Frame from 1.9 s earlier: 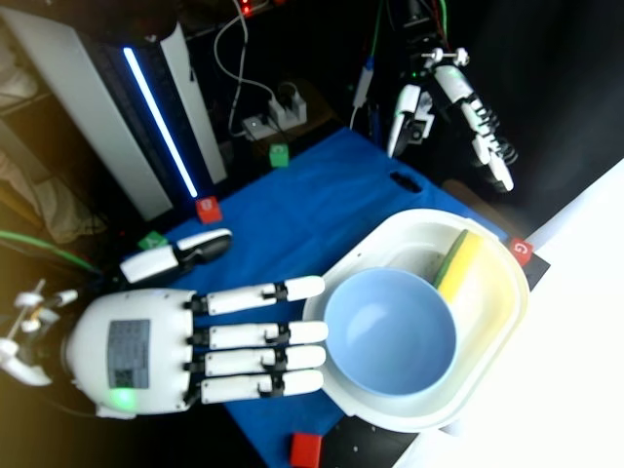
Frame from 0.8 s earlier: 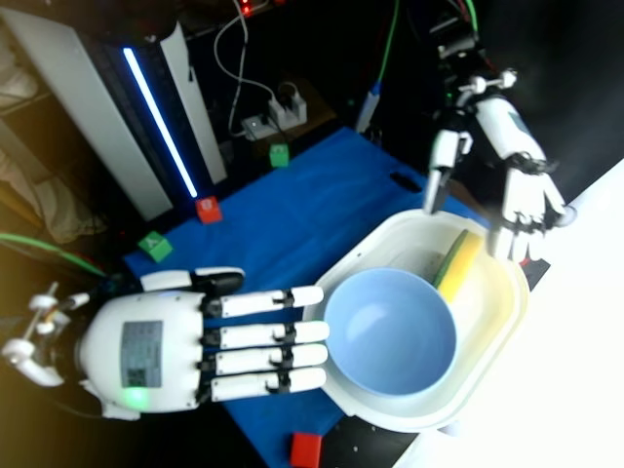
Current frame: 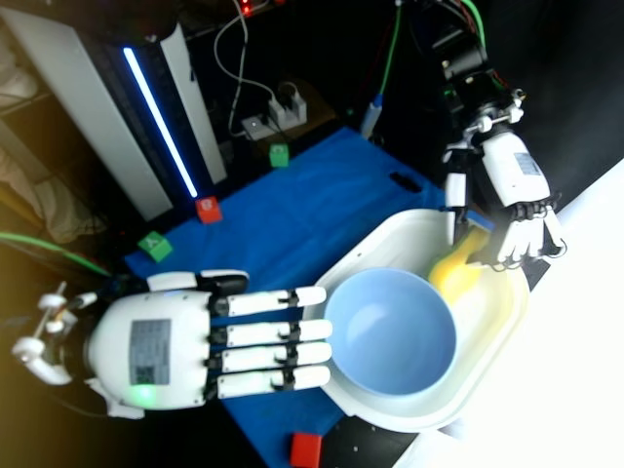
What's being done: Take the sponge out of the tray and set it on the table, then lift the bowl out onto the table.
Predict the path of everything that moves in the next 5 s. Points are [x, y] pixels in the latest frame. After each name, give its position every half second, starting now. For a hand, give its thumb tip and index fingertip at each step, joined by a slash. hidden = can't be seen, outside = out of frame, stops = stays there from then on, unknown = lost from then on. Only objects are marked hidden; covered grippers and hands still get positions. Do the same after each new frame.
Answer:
yellow and green sponge: [457, 266] [441, 217] [406, 203] [372, 189] [340, 175] [331, 168] stops
left robot hand: [246, 282]/[324, 294] [247, 282]/[324, 296] [248, 276]/[324, 292] [249, 271]/[325, 288] [250, 266]/[326, 285] [248, 253]/[325, 269] [263, 241]/[355, 237] [304, 255]/[400, 263] [329, 272]/[424, 289] [341, 282]/[427, 300] [351, 284]/[425, 302]
right robot hand: [453, 244]/[470, 261] [447, 189]/[467, 210] [407, 177]/[431, 207] [367, 166]/[394, 204] [331, 155]/[362, 203] [338, 131]/[388, 176] [371, 112]/[464, 113] [363, 117]/[464, 115] [359, 114]/[463, 118] stops

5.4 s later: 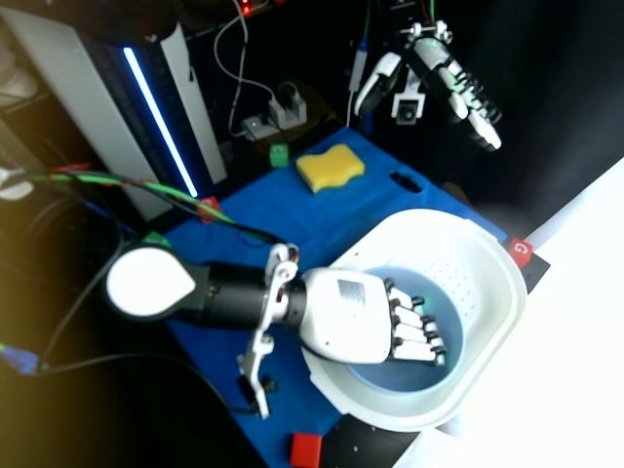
light blue bowl: [399, 330] [404, 341] [406, 348] [394, 333] [362, 234] [292, 215] [278, 233] [275, 239] [274, 231] [273, 230] [256, 228]
left robot hand: [359, 287]/[423, 303] [367, 289]/[411, 305] [373, 289]/[401, 305] [365, 273]/[396, 292] [316, 202]/[346, 212] [256, 186]/[283, 199] [245, 202]/[272, 215] [235, 200]/[282, 213] [229, 191]/[295, 206] [226, 187]/[301, 205] [206, 171]/[301, 181]

